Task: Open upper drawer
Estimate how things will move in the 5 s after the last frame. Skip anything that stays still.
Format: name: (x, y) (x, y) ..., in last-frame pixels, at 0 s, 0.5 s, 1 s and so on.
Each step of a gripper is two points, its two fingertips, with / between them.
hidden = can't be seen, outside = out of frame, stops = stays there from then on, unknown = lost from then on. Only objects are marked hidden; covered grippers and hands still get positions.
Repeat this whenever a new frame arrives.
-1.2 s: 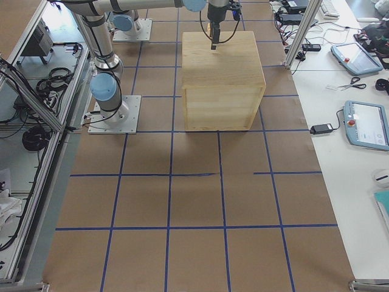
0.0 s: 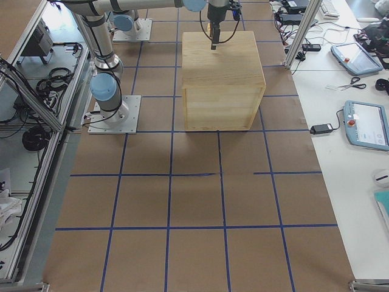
right gripper: (215, 18)/(215, 13) (215, 19)/(215, 14) (215, 22)/(215, 17) (216, 27)/(216, 22) (217, 33)/(217, 28) (217, 37)/(217, 32) (217, 38)/(217, 33) (217, 38)/(217, 33) (217, 38)/(217, 33) (217, 37)/(217, 32) (216, 34)/(216, 30)

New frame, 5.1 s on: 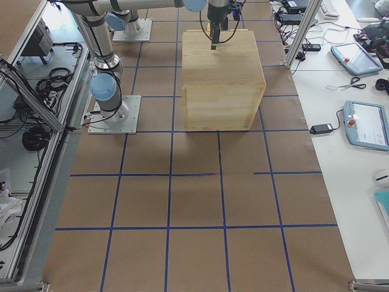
light wooden upper drawer: (219, 55) (219, 51) (218, 46) (218, 42) (218, 37) stops
right gripper: (216, 34)/(216, 29) (216, 30)/(216, 25) (216, 27)/(216, 22) (216, 23)/(216, 18) (215, 19)/(215, 14) stops

